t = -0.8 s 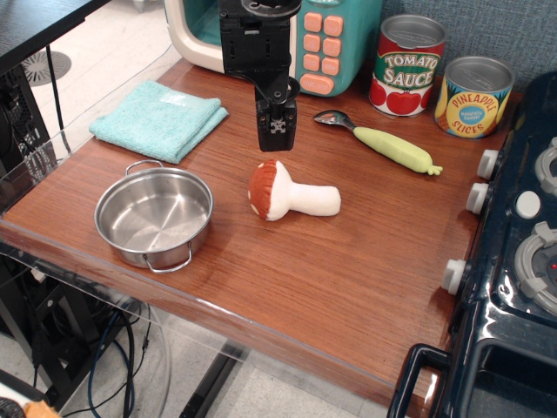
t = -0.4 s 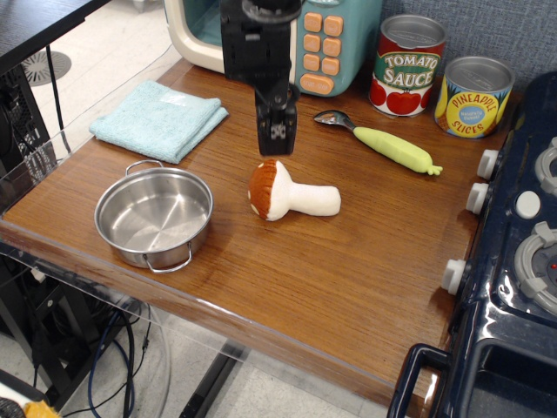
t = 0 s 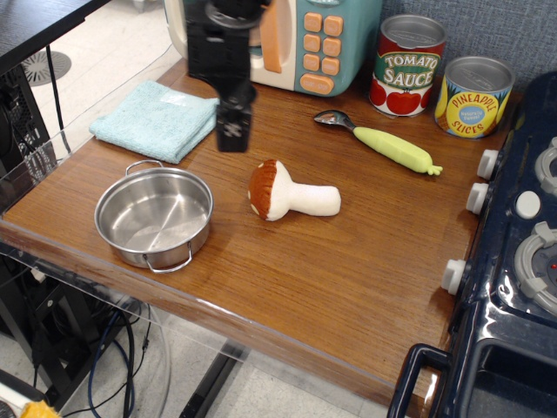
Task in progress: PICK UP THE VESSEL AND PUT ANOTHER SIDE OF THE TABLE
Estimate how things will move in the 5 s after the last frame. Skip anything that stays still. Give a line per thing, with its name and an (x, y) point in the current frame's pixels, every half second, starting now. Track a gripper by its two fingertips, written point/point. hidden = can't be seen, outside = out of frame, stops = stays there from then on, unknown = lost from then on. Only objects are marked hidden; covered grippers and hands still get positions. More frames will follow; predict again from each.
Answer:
stainless steel pot: (155, 218) (155, 218) (155, 218) (151, 223) (147, 221) (169, 198) (220, 145) (301, 204) (325, 265) (338, 291) (339, 292)
black robot gripper: (232, 151)/(243, 113) (196, 175)/(218, 139) (160, 199)/(193, 164) (157, 205)/(180, 183) (169, 192)/(177, 184) (188, 167)/(196, 159) (231, 107)/(238, 99) (310, 163)/(314, 155) (335, 227)/(340, 218) (349, 258)/(354, 250) (349, 233)/(358, 214)

